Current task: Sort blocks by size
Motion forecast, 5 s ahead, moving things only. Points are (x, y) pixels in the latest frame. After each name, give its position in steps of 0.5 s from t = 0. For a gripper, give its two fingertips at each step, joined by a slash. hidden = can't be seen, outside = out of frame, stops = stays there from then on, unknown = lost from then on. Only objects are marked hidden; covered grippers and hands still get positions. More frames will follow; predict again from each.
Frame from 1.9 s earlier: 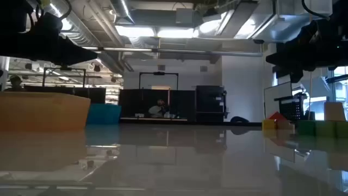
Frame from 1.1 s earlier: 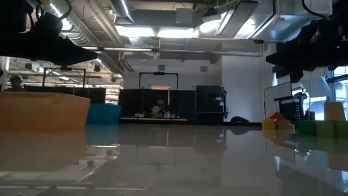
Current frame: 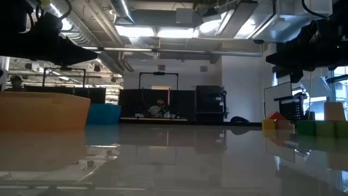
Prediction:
robot's left gripper: (96, 57)/(97, 56) (96, 57)/(97, 56) (96, 57)/(97, 56) (97, 53)/(97, 52) (98, 41)/(97, 39) (119, 40)/(120, 38) (170, 43)/(171, 41) (226, 62)/(228, 61) (259, 77)/(265, 76) (279, 99)/(293, 98) (294, 115)/(310, 117)

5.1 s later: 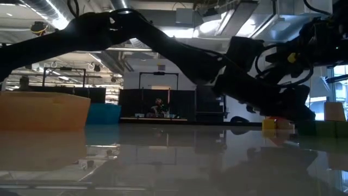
dark green cube: (306, 128) (300, 128) (273, 127) (273, 127) (273, 127) (275, 127) (238, 79) (158, 57) (123, 75) hidden hidden
robot's left gripper: (293, 114)/(309, 115) (282, 120)/(296, 123) (263, 113)/(274, 115) (264, 123)/(276, 127) (266, 127)/(276, 132) (272, 127)/(277, 129) (230, 79)/(233, 80) (154, 60)/(157, 61) (115, 80)/(119, 82) (100, 89)/(104, 91) (105, 84)/(111, 86)

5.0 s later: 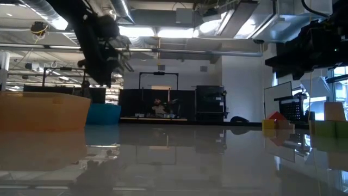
light green cube: (325, 128) (325, 128) (325, 128) (325, 128) (325, 128) (325, 128) (325, 128) (324, 128) (320, 128) (319, 128) (313, 124)
robot's left gripper: (105, 84)/(111, 86) (129, 64)/(134, 62) (145, 48)/(149, 45) (147, 46)/(150, 43) (147, 45)/(151, 42) (147, 46)/(150, 43) (147, 48)/(150, 45) (148, 52)/(151, 50) stops
robot's right gripper: (265, 64)/(265, 64) (266, 51)/(266, 51) (262, 27)/(262, 28) (266, 28)/(266, 29) (286, 59)/(286, 59) (320, 96)/(311, 97) (327, 113)/(306, 111) (332, 117)/(309, 115) (329, 127)/(307, 121) (331, 128)/(310, 122) (330, 133)/(316, 128)

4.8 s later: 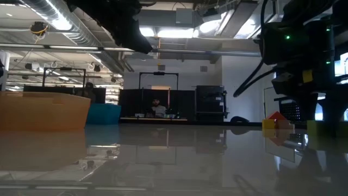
light green cube: (320, 128) (303, 118) (245, 94) (183, 72) (147, 65) (120, 65) (114, 74) hidden hidden hidden hidden
robot's left gripper: (149, 53)/(152, 50) (148, 47)/(150, 43) (138, 30)/(140, 24) (129, 17)/(133, 12) (128, 19)/(133, 14) (125, 11)/(130, 6) (125, 12)/(129, 6) (125, 13)/(129, 7) stops
robot's right gripper: (329, 132)/(311, 126) (321, 128)/(310, 125) (237, 95)/(233, 92) (174, 66)/(176, 66) (138, 61)/(142, 61) (115, 63)/(120, 64) (111, 75)/(116, 77) (111, 78)/(117, 80) (109, 78)/(117, 81) (147, 65)/(151, 67) (205, 45)/(204, 50)

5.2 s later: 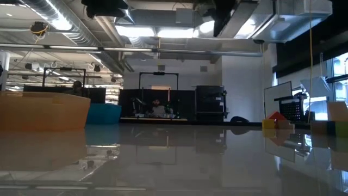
small plain wooden cube: (319, 128) (319, 128) (319, 128) (319, 128) (319, 128) (319, 128) (304, 121) (231, 85) (191, 67) (157, 62) (131, 65)
robot's left gripper: (126, 16)/(128, 9) (139, 20)/(141, 14) (138, 29)/(140, 23) (133, 32)/(133, 28) (120, 36)/(120, 30) (115, 38)/(114, 32) (115, 38)/(114, 32) (115, 38)/(114, 32) (119, 29)/(118, 22) (122, 4)/outside (122, 6)/outside
robot's right gripper: (217, 31)/(216, 37) (262, 39)/(261, 44) (302, 87)/(302, 86) (313, 111)/(314, 108) (320, 122)/(321, 119) (317, 126)/(318, 124) (310, 122)/(311, 121) (226, 79)/(228, 81) (181, 58)/(184, 61) (155, 59)/(158, 62) (126, 64)/(130, 67)

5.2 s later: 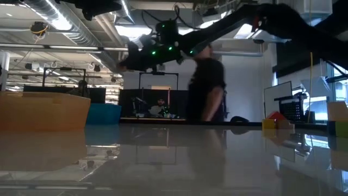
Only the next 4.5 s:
small plain wooden cube: (122, 67) (115, 75) hidden hidden hidden hidden hidden hidden hidden hidden
robot's left gripper: (122, 7)/outside (122, 7)/outside (122, 7)/outside (122, 7)/outside (121, 11)/(122, 3) (124, 20)/(125, 13) (126, 30)/(127, 24) stops
robot's right gripper: (120, 65)/(124, 67) (113, 77)/(117, 79) (112, 76)/(119, 79) (116, 62)/(123, 65) (146, 40)/(150, 41) (189, 27)/(192, 29) (215, 35)/(217, 37) (237, 68)/(239, 68) (256, 98)/(256, 96) (258, 102)/(260, 99)

